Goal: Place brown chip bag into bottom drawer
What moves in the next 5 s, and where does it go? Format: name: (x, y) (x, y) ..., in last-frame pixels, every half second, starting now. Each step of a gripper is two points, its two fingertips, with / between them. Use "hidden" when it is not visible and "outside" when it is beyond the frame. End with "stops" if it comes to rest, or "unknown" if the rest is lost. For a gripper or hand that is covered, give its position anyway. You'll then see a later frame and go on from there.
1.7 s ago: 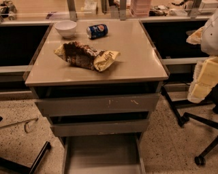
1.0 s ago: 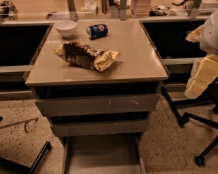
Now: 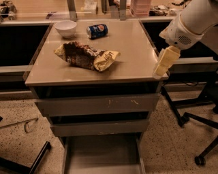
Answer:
robot gripper: (156, 77)/(160, 35) (149, 73)/(152, 32) (137, 65)/(139, 26) (122, 59)/(123, 21) (113, 58)/(111, 21) (107, 59)/(101, 22) (104, 61)/(97, 26) (102, 62)/(95, 30) (100, 62)/(94, 31) (99, 62)/(94, 32) (98, 62)/(94, 30)

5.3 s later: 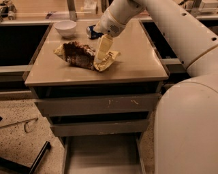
brown chip bag: (87, 56) (87, 57) (87, 58) (86, 58) (88, 62) (91, 68) (93, 74) (90, 89) (87, 111) (91, 116) (89, 125)
robot gripper: (97, 62)/(94, 30) (95, 68)/(91, 37) (91, 72)/(87, 47) (88, 66)/(87, 50) (90, 67)/(90, 54) (93, 71)/(93, 57) (97, 75)/(96, 61) (93, 90)/(93, 77) (90, 113)/(91, 100) (92, 118)/(94, 106) (90, 127)/(92, 115)

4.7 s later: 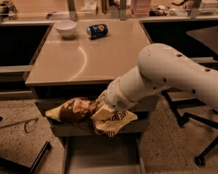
brown chip bag: (91, 116) (88, 130) (86, 139) (87, 145) (90, 153) (92, 157) (92, 155) (94, 154) (99, 156) (101, 160) (100, 160)
robot gripper: (92, 118)/(94, 106) (89, 132)/(91, 120) (87, 141)/(89, 130) (87, 147)/(89, 137) (88, 155)/(91, 144) (91, 160)/(93, 150) (91, 157)/(93, 148) (93, 157)/(95, 148) (97, 159)/(100, 151) (100, 162)/(102, 154) (99, 162)/(102, 154)

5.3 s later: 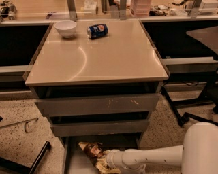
robot gripper: (98, 161)/(100, 153) (99, 159)/(102, 152) (99, 159)/(102, 153) (99, 159)/(102, 153) (98, 160)/(103, 152) (96, 162)/(106, 150) (93, 166)/(112, 147) (99, 168)/(120, 149) (107, 168)/(132, 151) (111, 168)/(140, 151) (113, 166)/(143, 149)

